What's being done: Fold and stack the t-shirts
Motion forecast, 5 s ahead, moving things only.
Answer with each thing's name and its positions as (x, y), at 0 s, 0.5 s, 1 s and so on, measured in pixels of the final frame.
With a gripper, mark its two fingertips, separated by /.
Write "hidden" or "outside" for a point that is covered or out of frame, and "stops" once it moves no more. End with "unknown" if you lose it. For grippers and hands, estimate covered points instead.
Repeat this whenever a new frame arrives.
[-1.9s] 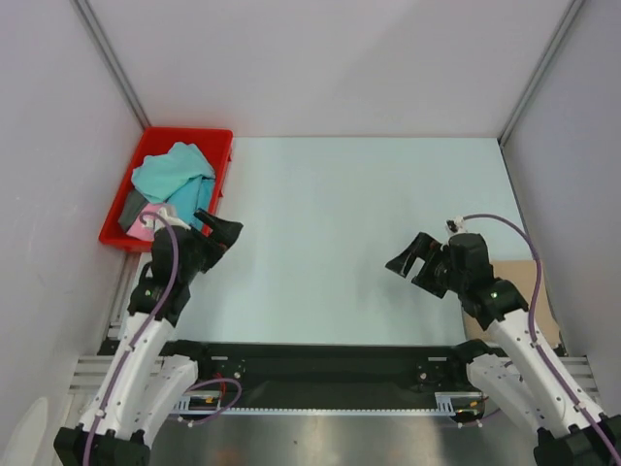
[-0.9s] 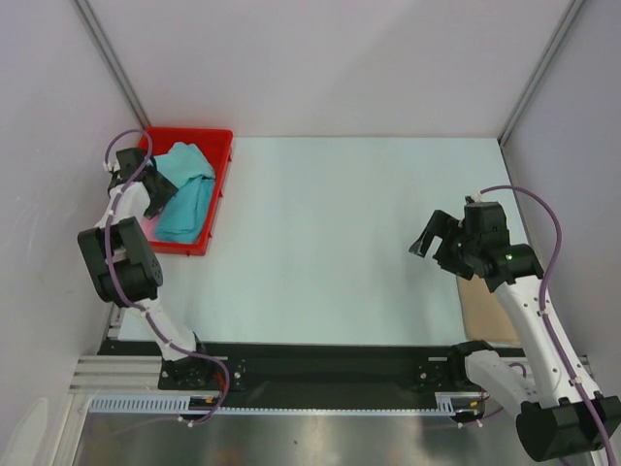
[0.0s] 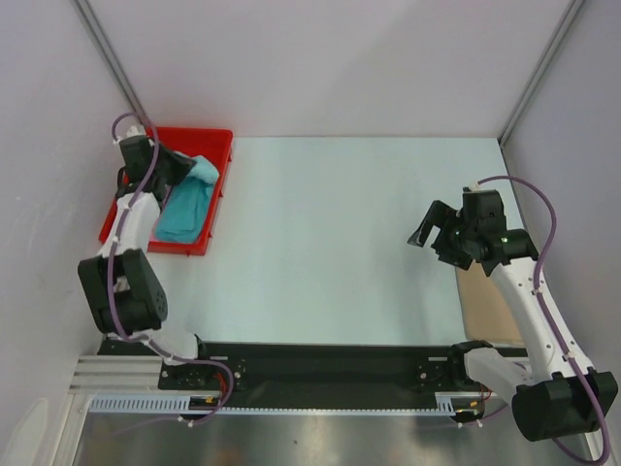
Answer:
mint green t-shirt: (180, 175) (271, 219) (292, 262) (292, 262) (292, 262) (282, 235) (272, 182) (264, 148) (263, 159) (324, 221) (351, 236)
robot's left gripper: (194, 162)/(194, 162) (239, 186)/(260, 179) (250, 263)/(272, 259) (246, 265)/(268, 254) (257, 262)/(268, 255) (257, 221)/(257, 221) (225, 130)/(225, 130) (227, 57)/(227, 57) (202, 71)/(202, 71) (375, 273)/(390, 283) (295, 232)/(322, 235)
robot's right gripper: (410, 241)/(439, 256) (398, 245)/(426, 258) (363, 267)/(377, 271) (304, 221)/(326, 221) (299, 233)/(308, 232) (304, 212)/(304, 212) (317, 102)/(317, 102) (321, 41)/(321, 41) (305, 47)/(305, 47) (419, 166)/(426, 168) (407, 213)/(428, 221)

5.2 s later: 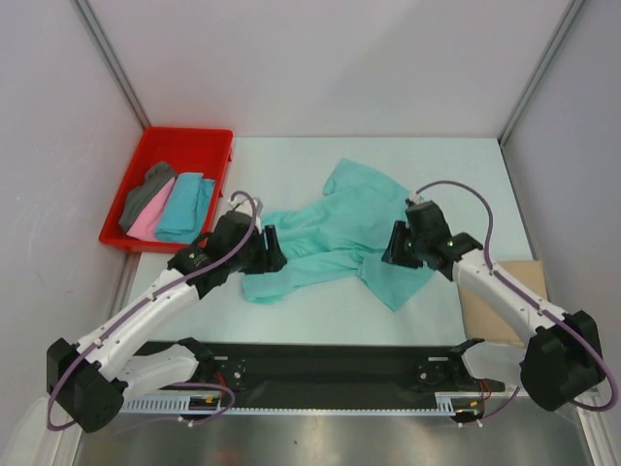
mint green t-shirt: (350, 236) (350, 236) (350, 236) (351, 236) (352, 237) (352, 237) (352, 237) (342, 214) (333, 161) (347, 128) (356, 181)
robot's left gripper: (265, 260)/(285, 259) (248, 284)/(265, 280) (245, 283)/(261, 278) (236, 279)/(254, 272) (244, 277)/(255, 274) (240, 275)/(247, 273) (248, 275)/(248, 275) (234, 212)/(234, 212) (217, 78)/(217, 78) (171, 95)/(171, 95) (188, 66)/(188, 66)
robot's right gripper: (384, 258)/(392, 260) (397, 304)/(404, 310) (393, 301)/(398, 307) (421, 300)/(421, 300) (431, 295)/(431, 295) (431, 296)/(431, 296) (431, 295)/(431, 295) (434, 241)/(434, 241) (487, 62)/(487, 62) (552, 74)/(552, 74) (537, 42)/(537, 42)

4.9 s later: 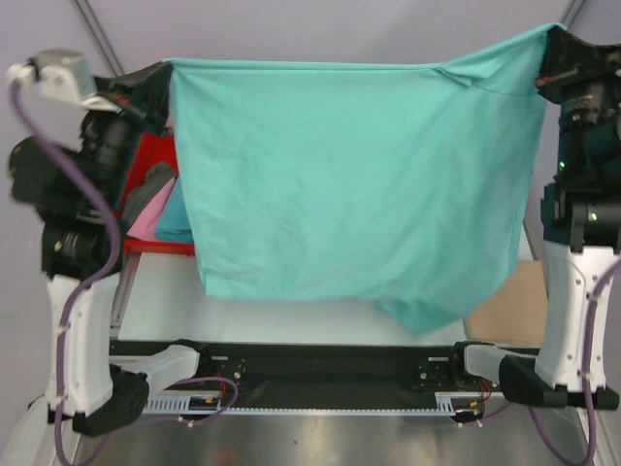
mint green t-shirt: (359, 184) (335, 158) (359, 215) (360, 238) (359, 242) (359, 241) (356, 252) (355, 259) stops
robot's left gripper: (168, 60)/(168, 60) (153, 103)/(153, 103) (102, 141)/(102, 141) (235, 146)/(235, 146) (258, 173)/(258, 173) (259, 165)/(259, 165) (259, 188)/(259, 188) (251, 209)/(251, 209) (250, 223)/(250, 223) stops
robot's right gripper: (559, 28)/(559, 28) (580, 75)/(580, 75) outside (479, 127)/(479, 127) (438, 152)/(438, 152) (435, 150)/(435, 150) (439, 187)/(439, 187) (442, 222)/(442, 222) (439, 241)/(439, 241) stops

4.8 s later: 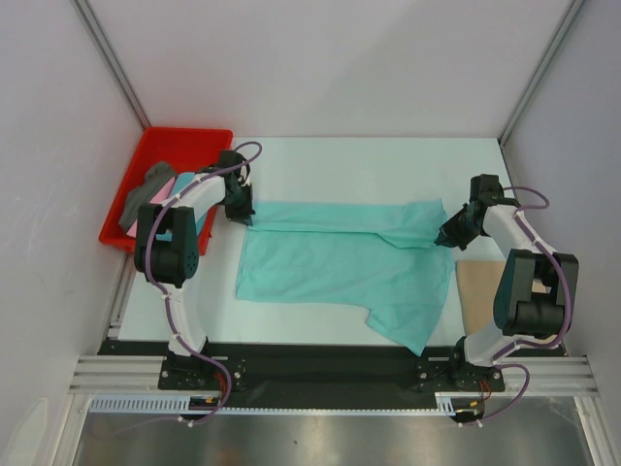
robot's left gripper: (250, 224)/(250, 224) (247, 224)/(252, 223) (243, 210)/(254, 207) (259, 217)/(267, 215) (253, 205)/(266, 202) (246, 201)/(259, 199) (251, 208)/(262, 206) (254, 208)/(261, 206) stops
robot's right gripper: (438, 243)/(438, 243) (437, 242)/(437, 242) (436, 244)/(443, 250) (409, 227)/(421, 235) (424, 212)/(439, 224) (426, 209)/(441, 220) (424, 208)/(439, 219) (424, 209)/(439, 219) (428, 212)/(442, 221) (430, 207)/(442, 214) (432, 207)/(443, 213)

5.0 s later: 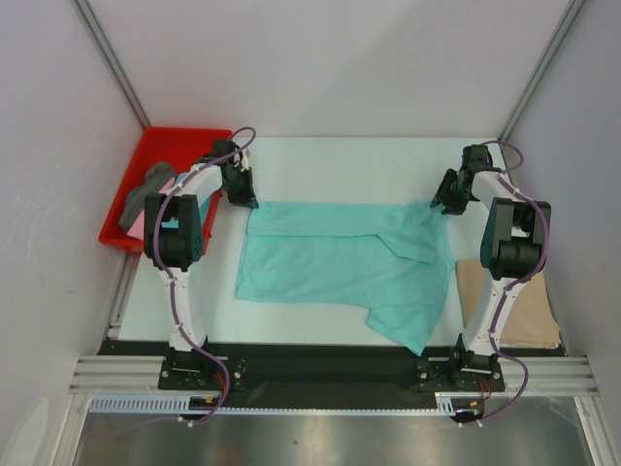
robot's left gripper: (257, 207)/(257, 207) (258, 206)/(258, 206) (257, 207)/(257, 207) (258, 206)/(258, 206) (257, 205)/(257, 205) (260, 203)/(260, 203) (258, 200)/(258, 200) (258, 194)/(258, 194) (255, 198)/(259, 196) (259, 198)/(259, 198) (259, 194)/(259, 194)
robot's right gripper: (433, 206)/(443, 212) (437, 206)/(443, 210) (437, 203)/(443, 207) (443, 203)/(443, 203) (449, 205)/(449, 205) (449, 205)/(449, 205) (449, 205)/(449, 205) stops

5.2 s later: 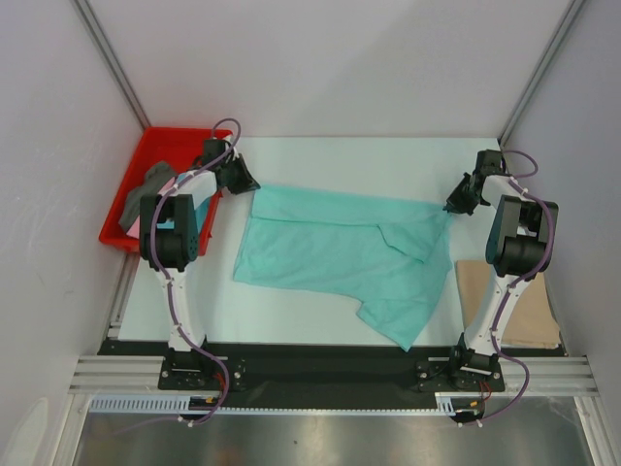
robot's left gripper: (258, 187)/(258, 187) (255, 189)/(260, 186) (255, 191)/(261, 188) (260, 193)/(266, 190) (260, 190)/(260, 190) (259, 185)/(260, 185) (260, 178)/(260, 178) (248, 188)/(260, 183) (289, 209)/(295, 207) (286, 223)/(293, 221) (230, 242)/(240, 238)
robot's right gripper: (447, 209)/(447, 209) (447, 209)/(447, 210) (446, 209)/(446, 209) (445, 209)/(445, 209) (445, 209)/(445, 209) (445, 209)/(445, 209) (445, 209)/(445, 209) (444, 204)/(454, 209) (385, 239)/(393, 241) (382, 249)/(389, 250) (409, 273)/(420, 279)

